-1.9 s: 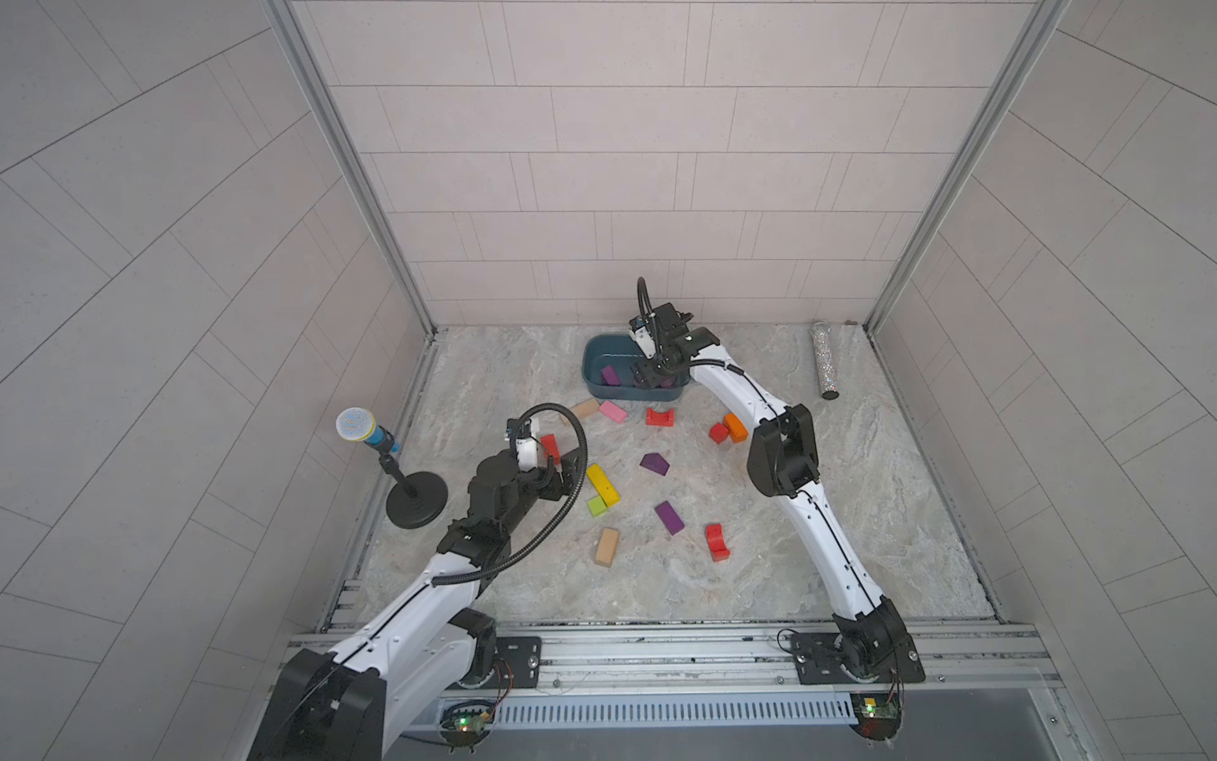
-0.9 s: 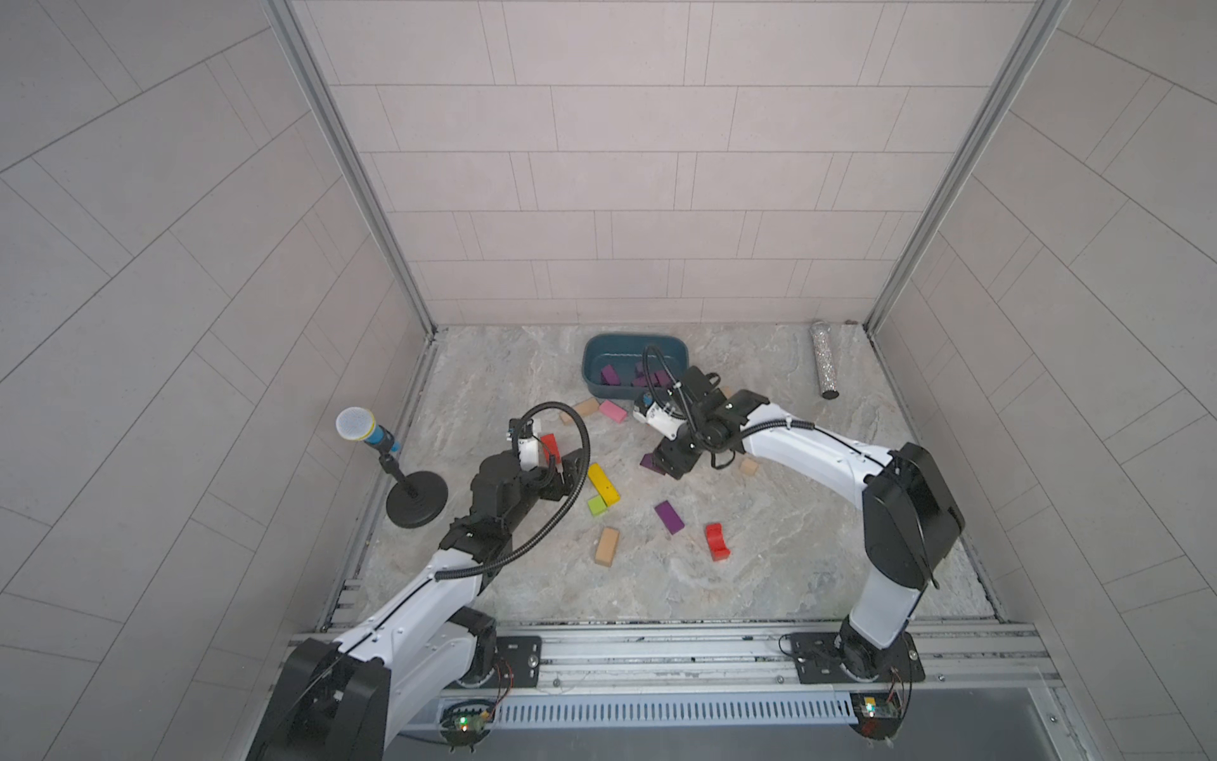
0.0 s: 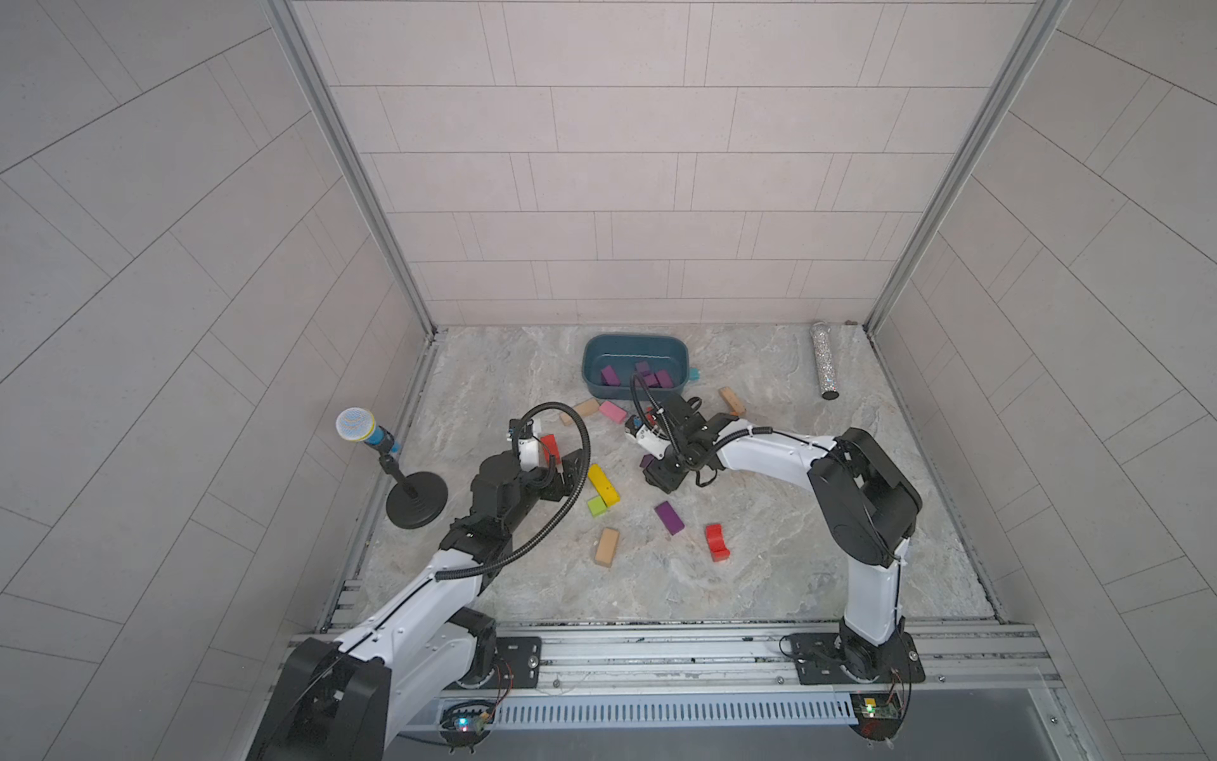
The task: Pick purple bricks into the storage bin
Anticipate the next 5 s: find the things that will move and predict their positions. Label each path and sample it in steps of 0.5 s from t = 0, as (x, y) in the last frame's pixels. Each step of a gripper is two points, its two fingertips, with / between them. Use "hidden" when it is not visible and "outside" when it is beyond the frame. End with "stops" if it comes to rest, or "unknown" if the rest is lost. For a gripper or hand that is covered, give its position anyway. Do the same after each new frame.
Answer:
right gripper: (645, 468)/(662, 457) (645, 467)/(660, 457) (645, 465)/(658, 455) (642, 439)/(655, 430) (640, 380)/(653, 371) (647, 356)/(661, 348) (658, 364)/(672, 356) (657, 363)/(672, 355) (651, 351)/(667, 343) (656, 408)/(672, 397) (664, 488)/(681, 478)

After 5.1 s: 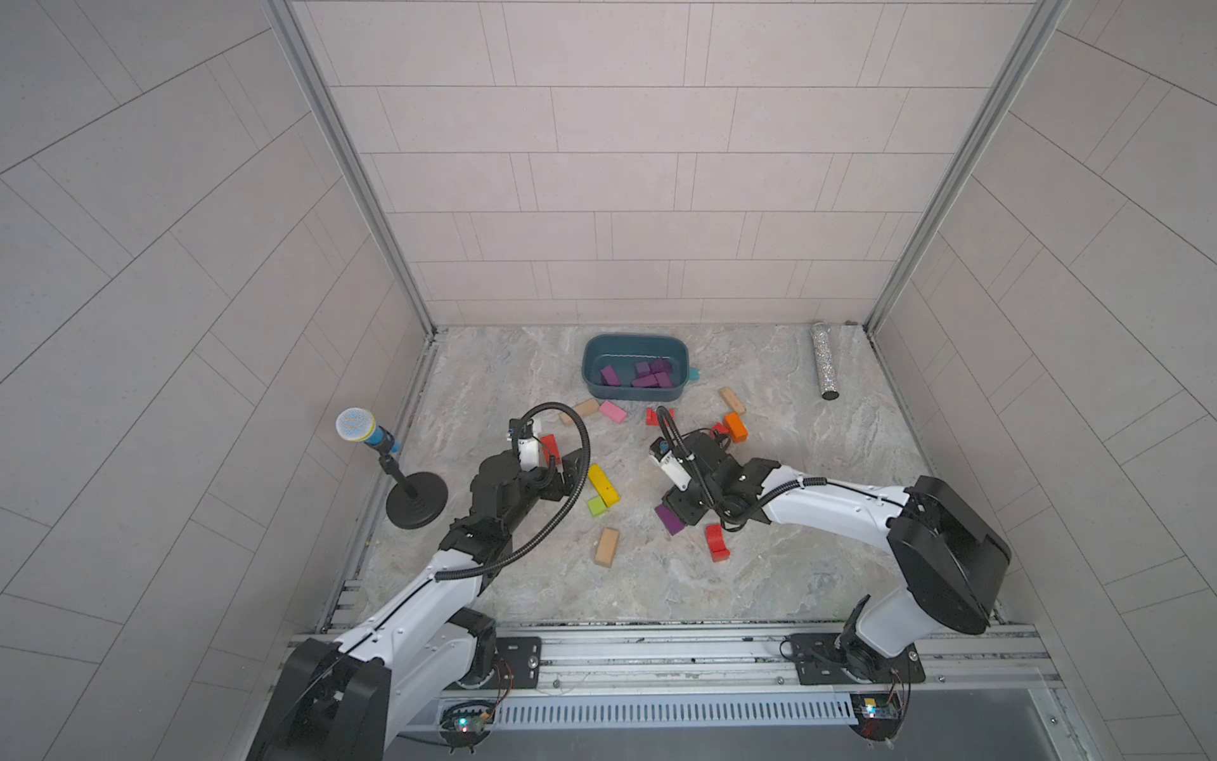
right gripper: (666, 504)/(683, 495) (662, 510)/(679, 500) (659, 515)/(676, 506) (660, 517)/(675, 507) (660, 513)/(675, 504) (653, 455)/(668, 445) (636, 385)/(650, 375) (616, 363)/(629, 354) (616, 374)/(629, 367) (615, 379)/(630, 372) (628, 378)/(649, 371)

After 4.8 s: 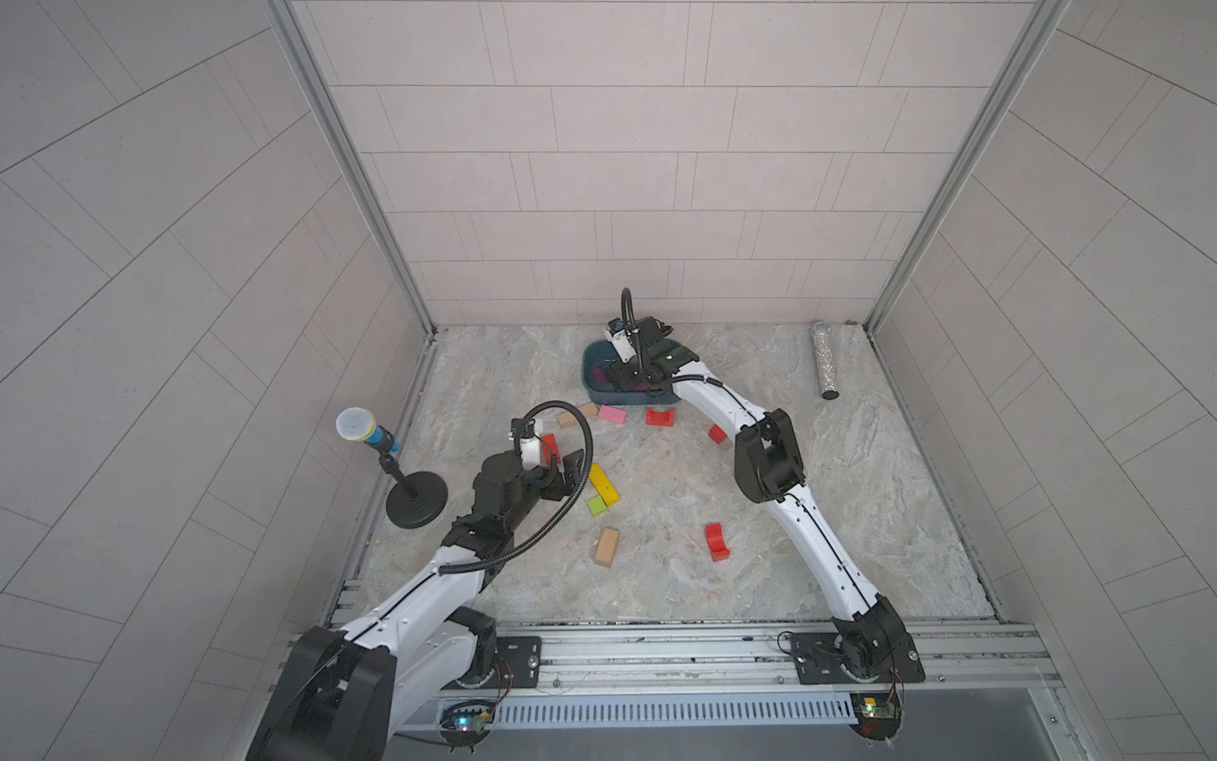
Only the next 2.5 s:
left gripper: (548, 447)/(580, 451) (529, 433)/(573, 436) (490, 444)/(543, 439) (451, 462)/(508, 449) (446, 451)/(505, 438) (451, 435)/(507, 423)
right gripper: (612, 379)/(631, 371) (658, 377)/(685, 370) (725, 398)/(765, 395) (787, 422)/(840, 426) (796, 433)/(849, 439) (797, 425)/(850, 431)

